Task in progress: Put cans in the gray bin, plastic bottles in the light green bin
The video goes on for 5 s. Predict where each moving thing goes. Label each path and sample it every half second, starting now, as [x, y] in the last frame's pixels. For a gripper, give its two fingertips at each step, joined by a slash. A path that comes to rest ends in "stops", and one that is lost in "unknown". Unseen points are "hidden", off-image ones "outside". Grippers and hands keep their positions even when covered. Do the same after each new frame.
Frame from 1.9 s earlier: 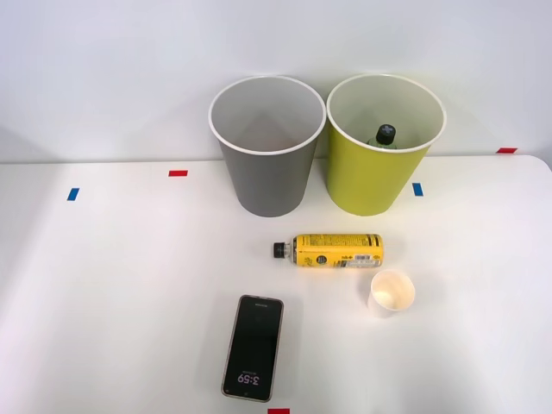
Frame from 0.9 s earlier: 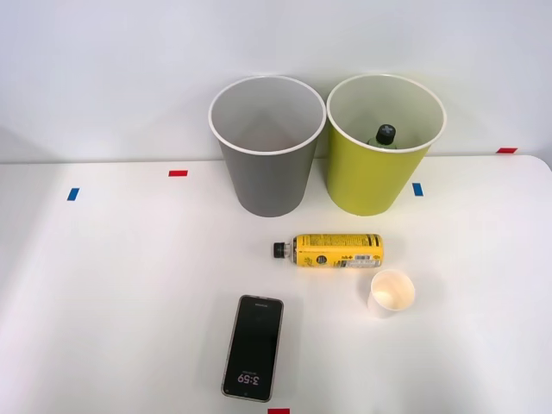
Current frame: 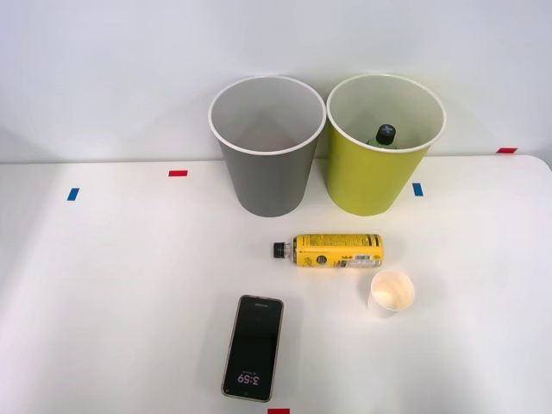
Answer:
robot's right gripper: outside outside [397, 405]/[462, 377] [401, 369]/[460, 336] [388, 308]/[440, 269] [377, 299]/[413, 243] [346, 285]/[362, 218] [343, 282]/[346, 216] [337, 273]/[343, 212] [321, 269]/[327, 211] [321, 271]/[325, 215]

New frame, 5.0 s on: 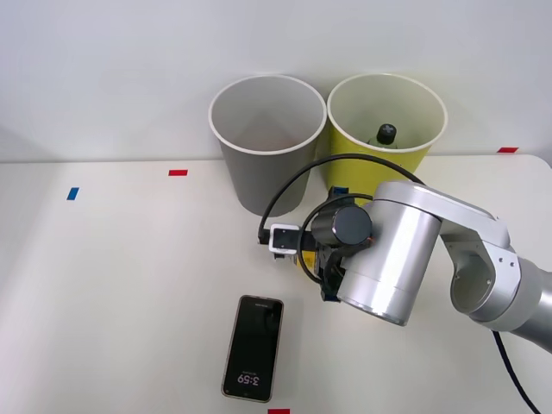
yellow-labeled plastic bottle: [332, 250] [332, 250] [332, 250] [332, 250] [332, 249] [336, 247] [328, 264] [301, 243] [269, 206] [241, 164] [326, 56]
white paper cup: hidden [392, 293] [392, 293] [392, 293] [392, 293] [392, 293] [392, 301] [391, 305] stops
robot's right gripper: [321, 271]/[325, 215] [316, 272]/[320, 218] [316, 270]/[318, 219] [319, 273]/[320, 222] [316, 273]/[317, 223] [321, 258]/[320, 234] [325, 260]/[325, 256] [278, 265]/[278, 264] [235, 229]/[236, 228] [225, 156]/[226, 155] [317, 5]/[318, 5]

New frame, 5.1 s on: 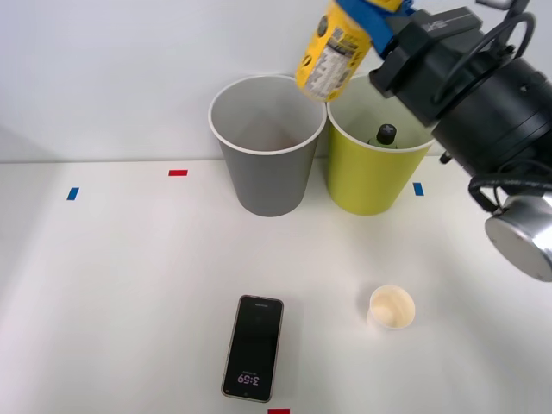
yellow-labeled plastic bottle: [349, 28] [408, 20] [411, 29] [395, 41] [377, 72] [358, 126] [351, 145] stops
green-labeled plastic bottle: [375, 163] [375, 163] [375, 163] [375, 163] [378, 164] [382, 167] [386, 166] [390, 163] stops
robot's right gripper: outside outside [410, 2]/[411, 2] [391, 21]/[394, 21] [367, 22]/[425, 6] [410, 68]/[480, 36] [488, 140]/[550, 131] [468, 212]/[509, 227] [465, 230]/[503, 253] [454, 233]/[495, 252] [455, 295]/[526, 298]

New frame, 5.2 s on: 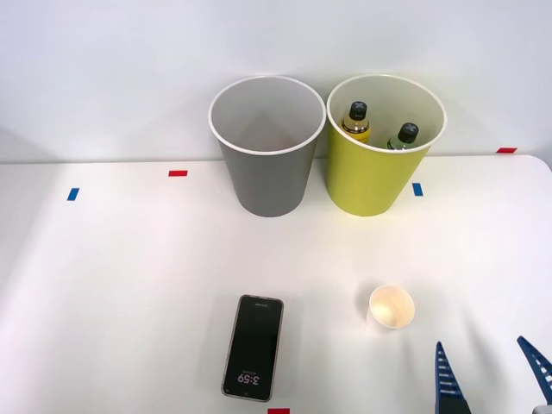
robot's right gripper: [448, 337]/[523, 334] [418, 390]/[489, 380] [403, 405]/[472, 393] stops

